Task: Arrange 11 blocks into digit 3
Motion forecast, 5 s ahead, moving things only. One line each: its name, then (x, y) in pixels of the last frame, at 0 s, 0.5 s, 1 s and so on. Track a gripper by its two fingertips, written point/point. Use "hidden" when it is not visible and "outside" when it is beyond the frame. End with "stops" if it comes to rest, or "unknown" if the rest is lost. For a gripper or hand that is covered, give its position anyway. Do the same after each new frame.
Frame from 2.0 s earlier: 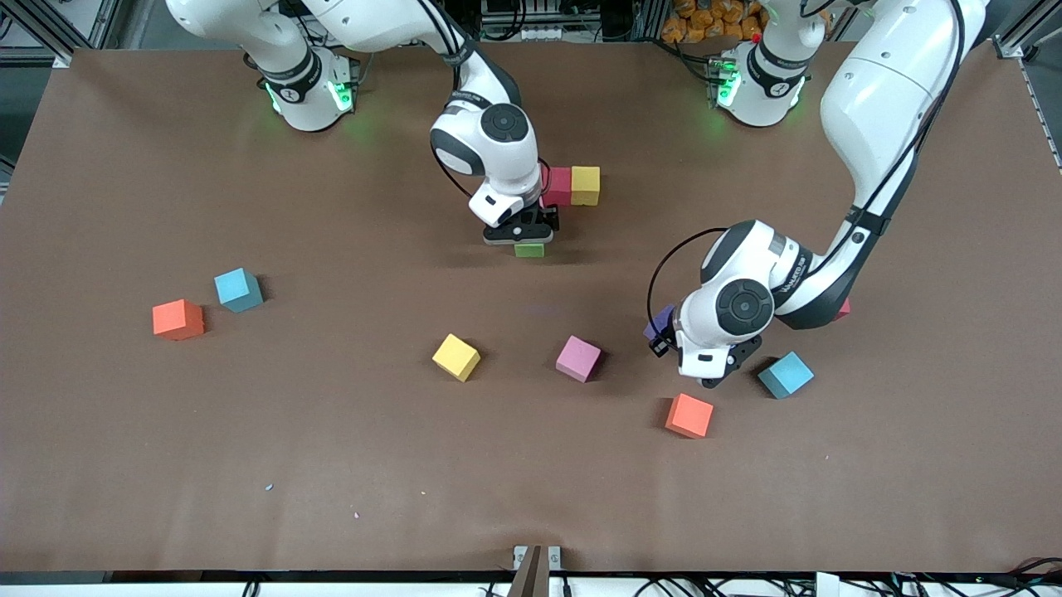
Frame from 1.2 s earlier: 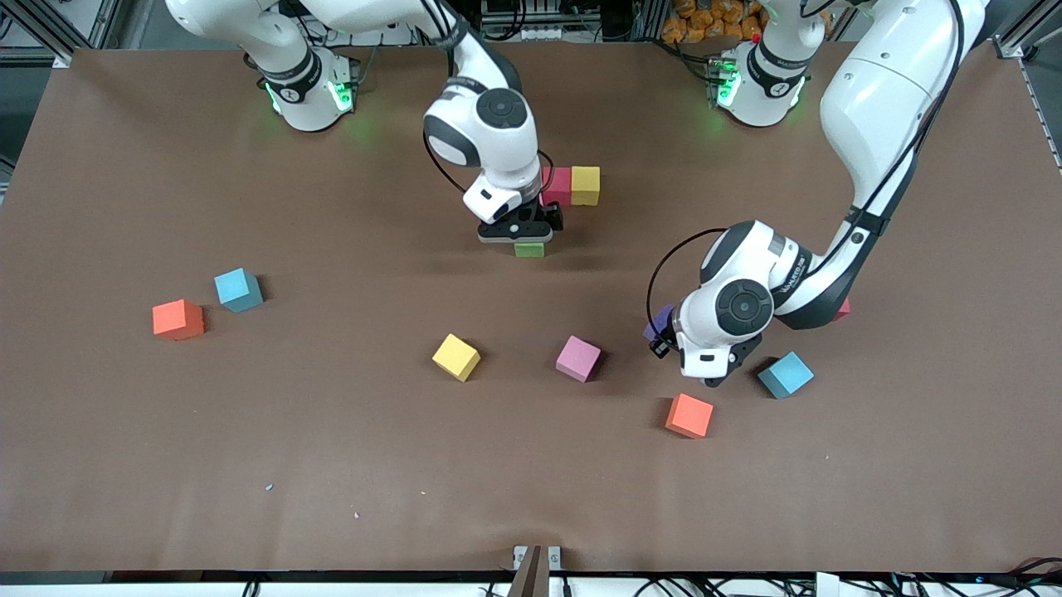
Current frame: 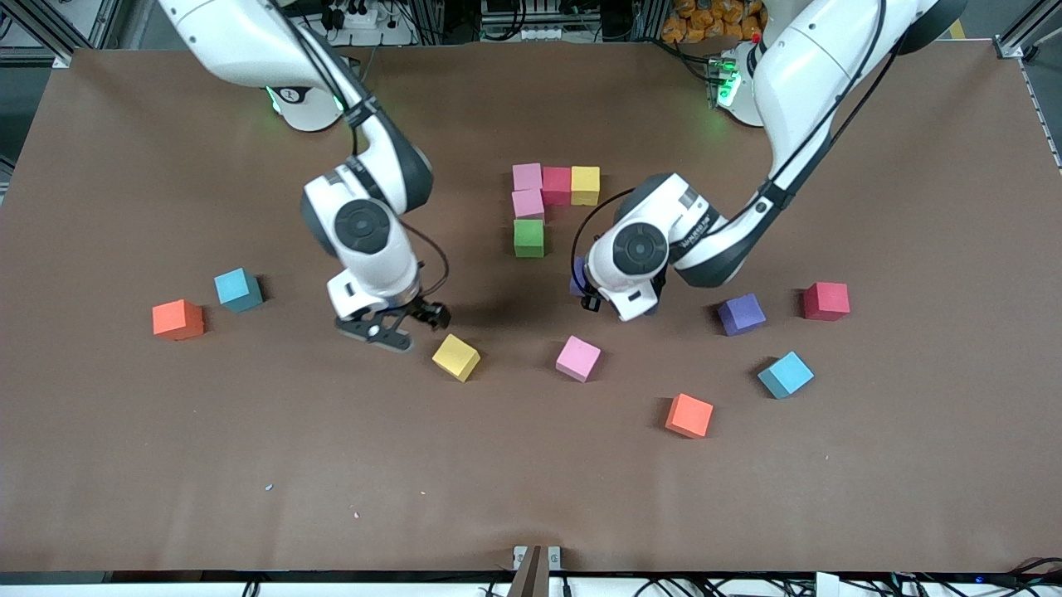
purple cube: (587, 277) (579, 256) (573, 251) (564, 243) (561, 239) stops
robot's left gripper: (588, 292)/(594, 267) (582, 269)/(584, 245) (577, 263)/(577, 240) (565, 253)/(565, 230) (564, 250)/(563, 227) (562, 250)/(562, 227) (562, 248)/(562, 225) (561, 247)/(561, 225) (561, 248)/(560, 225) (556, 254)/(555, 215) (557, 252)/(559, 212)
robot's right gripper: (391, 312)/(434, 326) (374, 339)/(413, 359) (411, 361)/(449, 380) (434, 355)/(470, 376) (439, 353)/(475, 373) (446, 359)/(470, 370) (446, 362)/(471, 368) (447, 363)/(472, 368) (449, 363)/(475, 366) (449, 363)/(475, 366) (454, 362)/(480, 359)

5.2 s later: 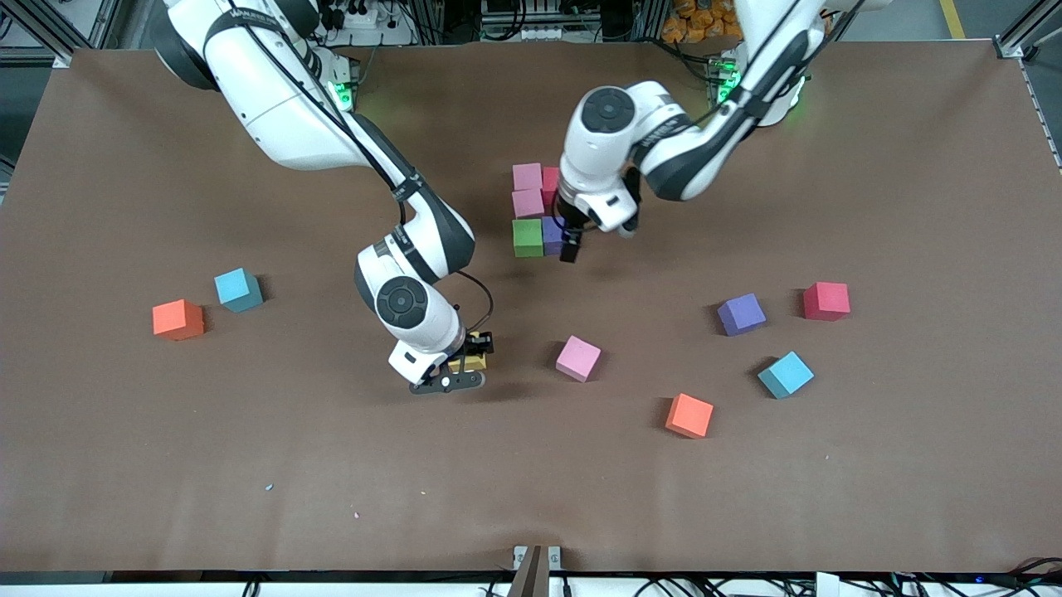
yellow cube: (470, 352) (491, 325) (521, 295) (523, 288) (530, 275) (531, 271) stops
orange cube: (689, 416) (689, 416) (689, 416) (689, 416) (689, 416) (689, 416) (689, 416) (688, 416) (686, 415) (686, 404) (688, 385)
robot's left gripper: (566, 259)/(570, 220) (642, 320)/(651, 278) (684, 367)/(696, 321) (706, 404)/(723, 360) (698, 416)/(715, 373) (691, 432)/(706, 388) (692, 439)/(708, 396) (692, 442)/(707, 400) (688, 440)/(702, 401) (689, 432)/(699, 406) (695, 406)/(704, 378)
robot's right gripper: (453, 359)/(479, 355) (474, 328)/(500, 329) (507, 295)/(533, 299) (507, 289)/(533, 293) (515, 277)/(540, 279) (516, 273)/(542, 275) (516, 271)/(541, 273) (515, 271)/(540, 272) (515, 271)/(540, 272) (510, 270)/(542, 272) (506, 270)/(546, 272)

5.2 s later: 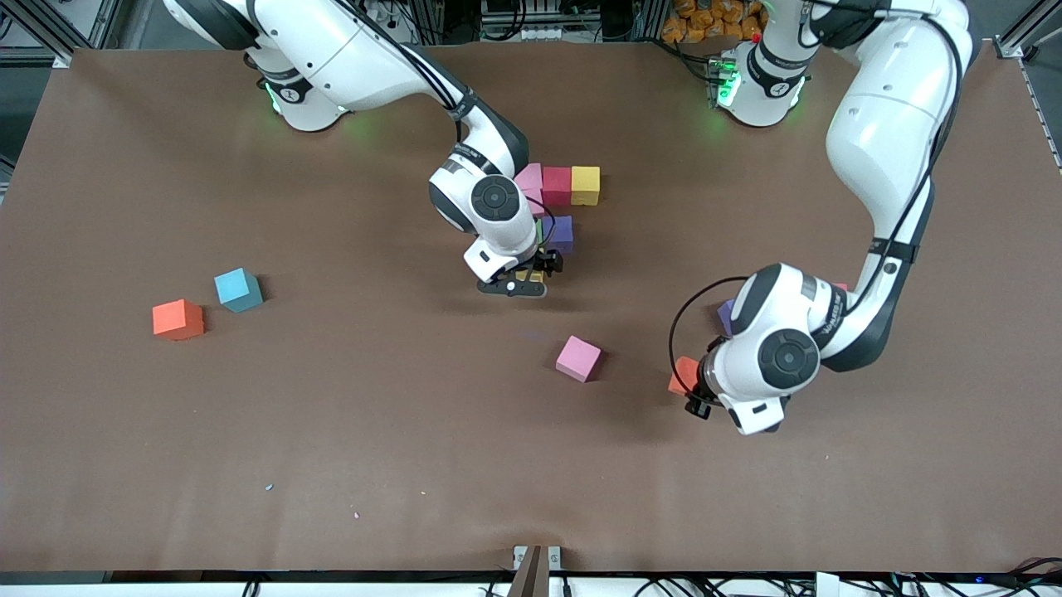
orange cube: (689, 380) (665, 336) (639, 298) (619, 270) (605, 249) (596, 241) (593, 239) stops
robot's left gripper: (692, 395)/(701, 367) (665, 355)/(671, 327) (641, 312)/(645, 286) (622, 284)/(623, 259) (613, 263)/(612, 239) (602, 254)/(601, 230) (599, 253)/(598, 229) stops
robot's right gripper: (506, 271)/(547, 273) (504, 272)/(546, 274) (487, 273)/(531, 275) (457, 281)/(504, 283) (384, 307)/(432, 300) (297, 308)/(344, 295) (222, 292)/(268, 278) (187, 284)/(232, 270) (201, 288)/(245, 274) (206, 293)/(249, 280) (227, 299)/(265, 286)

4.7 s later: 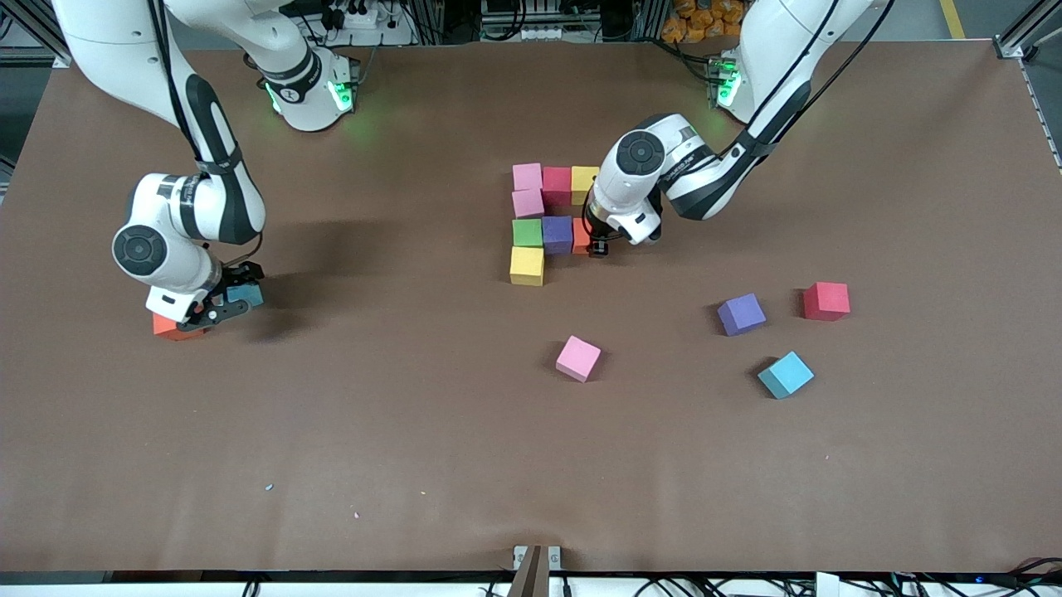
light blue cube: (237, 290) (243, 293) (241, 298) (256, 300) (314, 304) (387, 293) (460, 279) (494, 290) (504, 307) (514, 307) (520, 305)
robot's left gripper: (592, 250)/(592, 227) (592, 255)/(592, 221) (592, 260)/(592, 222) (588, 269)/(588, 228) (592, 296)/(597, 253) (606, 352)/(618, 307) (593, 374)/(612, 334) (588, 376)/(608, 337) (580, 376)/(600, 338) (576, 379)/(596, 341) (573, 376)/(590, 344)
robot's right gripper: (209, 295)/(252, 281) (227, 300)/(264, 286) (229, 304)/(254, 293) (244, 307)/(268, 295) (299, 316)/(324, 304) (376, 302)/(401, 296) (447, 287)/(472, 285) (483, 293)/(508, 295) (489, 313)/(514, 317) (501, 309)/(526, 314) (506, 309)/(531, 312)

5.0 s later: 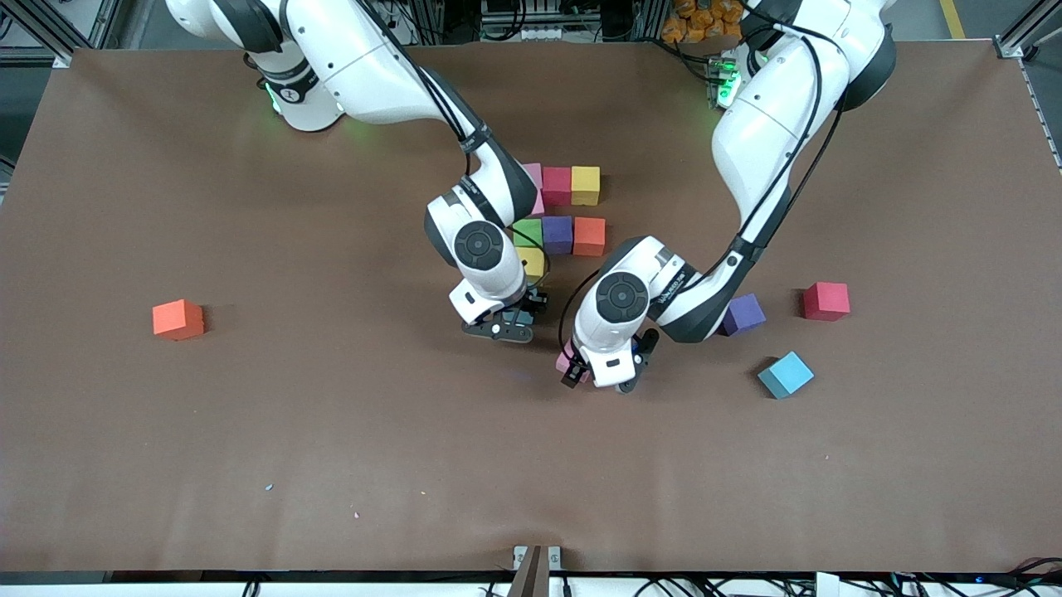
pink cube: (577, 360) (584, 367) (601, 377) (614, 379) (616, 374) (617, 367) (616, 361) (619, 360) stops
robot's left gripper: (573, 377)/(591, 343) (578, 379)/(589, 356) (604, 397)/(612, 372) (622, 397)/(630, 370) (622, 392)/(630, 365) (619, 382)/(627, 355) (625, 380)/(630, 353) (623, 377)/(628, 350) (626, 376)/(631, 349) stops
robot's right gripper: (506, 309)/(531, 312) (508, 308)/(533, 310) (509, 311)/(535, 313) (509, 311)/(535, 312) (510, 311)/(536, 311) (511, 309)/(536, 309) (511, 304)/(536, 304) (511, 302)/(537, 302) (512, 300)/(538, 301) (513, 300)/(538, 300) (506, 295)/(547, 296)

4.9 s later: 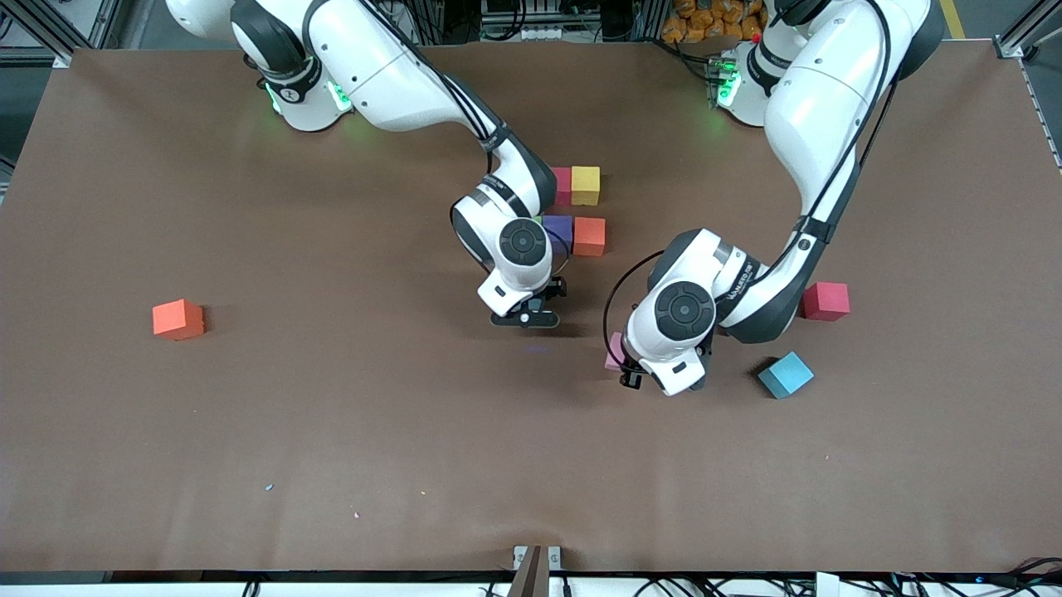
pink cube: (622, 353) (624, 352) (625, 349) (626, 339) (621, 321) (607, 306) (582, 295) (575, 294) (570, 295) (564, 293) (560, 291)
robot's left gripper: (627, 369)/(632, 343) (630, 368)/(635, 342) (630, 367)/(636, 340) (633, 359)/(638, 331) (627, 338)/(632, 311) (613, 320)/(613, 293) (584, 306)/(582, 281) (583, 306)/(580, 282) (576, 309)/(573, 285) (570, 308)/(567, 285) (565, 306)/(563, 283)
robot's right gripper: (506, 295)/(547, 296) (506, 295)/(547, 296) (504, 293)/(546, 294) (508, 290)/(552, 292) (475, 287)/(524, 285) (363, 296)/(419, 285) (182, 303)/(250, 290) (22, 249)/(99, 239) outside/(48, 193) outside/(48, 185) outside/(55, 185)

